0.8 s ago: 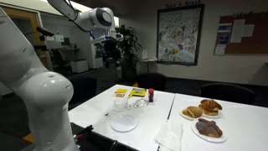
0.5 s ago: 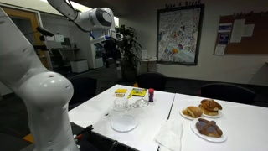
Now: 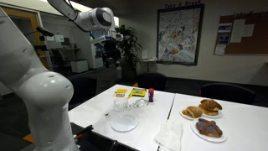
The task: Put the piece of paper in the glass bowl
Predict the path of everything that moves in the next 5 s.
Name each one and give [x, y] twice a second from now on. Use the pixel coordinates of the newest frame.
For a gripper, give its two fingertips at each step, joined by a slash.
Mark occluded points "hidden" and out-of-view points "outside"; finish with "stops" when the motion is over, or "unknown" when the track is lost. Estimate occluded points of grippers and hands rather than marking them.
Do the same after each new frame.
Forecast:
gripper: [118, 67]/[109, 68] [117, 73]/[108, 74] [117, 79]/[109, 78] [119, 87]/[112, 83] [119, 90]/[112, 86] [110, 89]/[103, 85] [107, 96]/[100, 91] [106, 102]/[99, 97] [107, 110]/[100, 105] [110, 114]/[104, 109] [110, 115]/[107, 113]

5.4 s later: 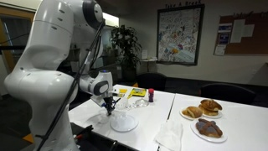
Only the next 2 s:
small crumpled piece of paper: [108, 115] [110, 109] [115, 100] [121, 99] [119, 104]
gripper: [110, 114]/[110, 113] [111, 108]/[111, 107] [117, 99]/[116, 99] [123, 98]/[122, 97] [116, 96]/[111, 93]

